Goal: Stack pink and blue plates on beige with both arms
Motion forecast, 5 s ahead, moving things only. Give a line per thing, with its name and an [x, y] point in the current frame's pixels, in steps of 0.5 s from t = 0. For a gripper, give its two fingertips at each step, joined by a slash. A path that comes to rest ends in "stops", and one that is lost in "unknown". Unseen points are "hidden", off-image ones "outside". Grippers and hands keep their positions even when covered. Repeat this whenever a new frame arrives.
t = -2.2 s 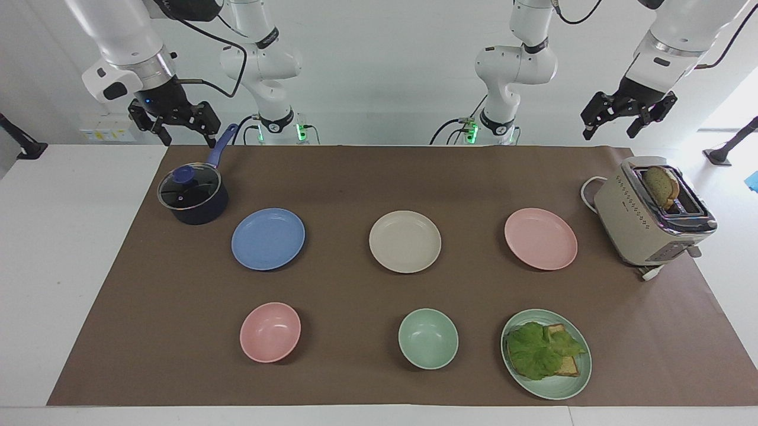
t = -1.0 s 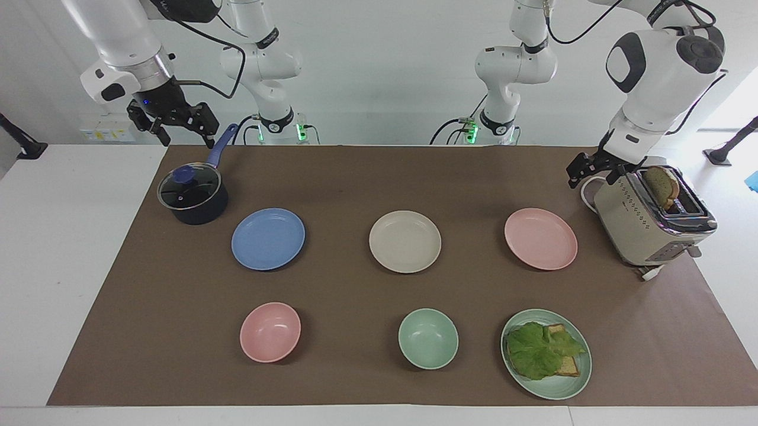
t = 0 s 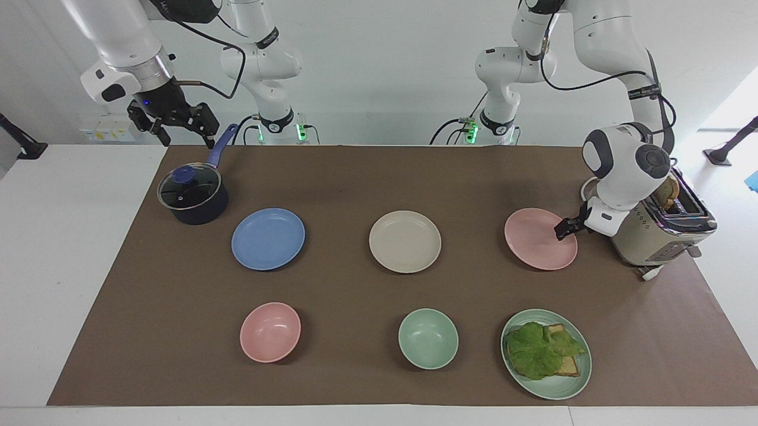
pink plate: [540, 239] [540, 239] [539, 235] [526, 230] [501, 226] [448, 227] [414, 232] [410, 241] stops
robot's left gripper: [561, 238]/[589, 231] [558, 235]/[578, 230] [565, 227]/[568, 226] [567, 212]/[568, 212] [535, 215]/[536, 215] [478, 216]/[480, 216] [445, 221]/[446, 221] [441, 230]/[442, 230] [436, 228]/[438, 228] [428, 229]/[448, 225] [457, 233]/[485, 228]

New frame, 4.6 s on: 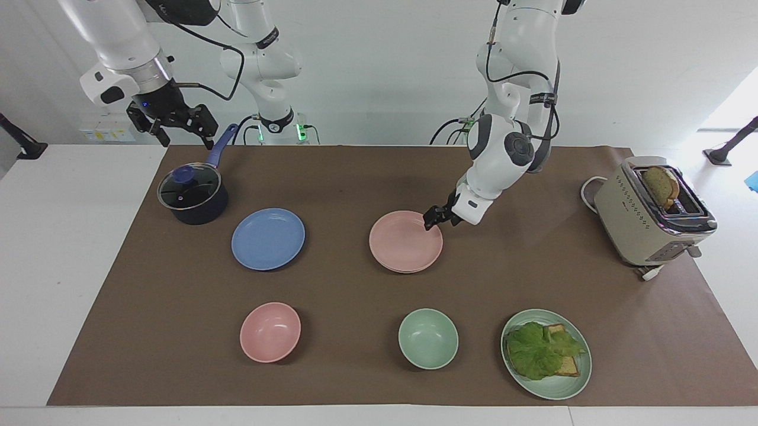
blue plate: [268, 239] [268, 239] [268, 239] [268, 239] [268, 239] [268, 239] [269, 239] [269, 227] [277, 213] [343, 215] [399, 229]
robot's left gripper: [428, 229]/[450, 225] [467, 233]/[495, 228] [543, 227]/[574, 223] [578, 211]/[613, 209] [607, 186]/[645, 184] [607, 179]/[646, 177] stops
robot's right gripper: [168, 143]/[209, 146] [170, 152]/[210, 155] [185, 193]/[223, 194] [203, 236]/[238, 233] [209, 245]/[242, 241] [223, 245]/[240, 242] [233, 241]/[234, 241] [227, 228]/[228, 228] [251, 208]/[253, 207] [315, 210]/[317, 210] [368, 228]/[369, 228]

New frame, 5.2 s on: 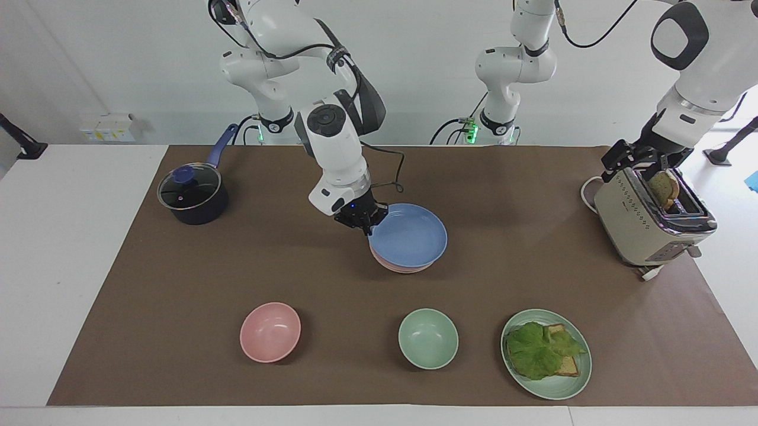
robot's right gripper: [367, 233]/[369, 233] [369, 238]/[370, 238] [367, 238]/[368, 238] [366, 238]/[368, 237] [373, 237]/[374, 237] [364, 237]/[382, 236] [339, 246]/[372, 243] [287, 248]/[324, 249] [250, 218]/[290, 221] [222, 170]/[264, 176] [196, 146]/[235, 154]

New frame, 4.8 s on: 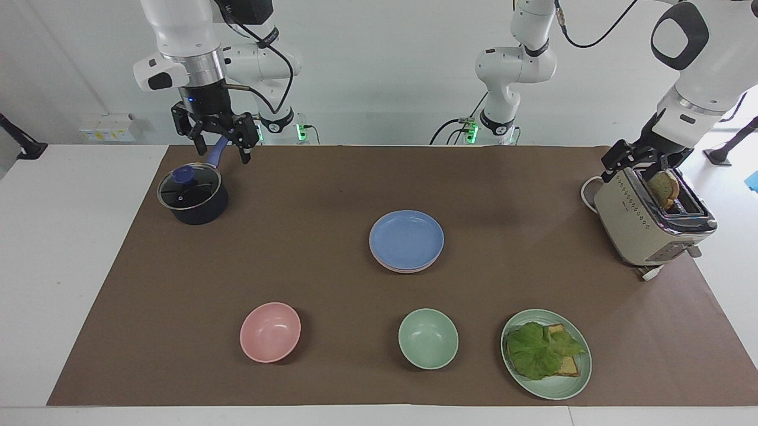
robot's right gripper: [206, 154]/[247, 161] [183, 139]/[220, 147] [168, 141]/[208, 144] [170, 145]/[210, 148] [164, 137]/[206, 141] [169, 138]/[211, 141] stops

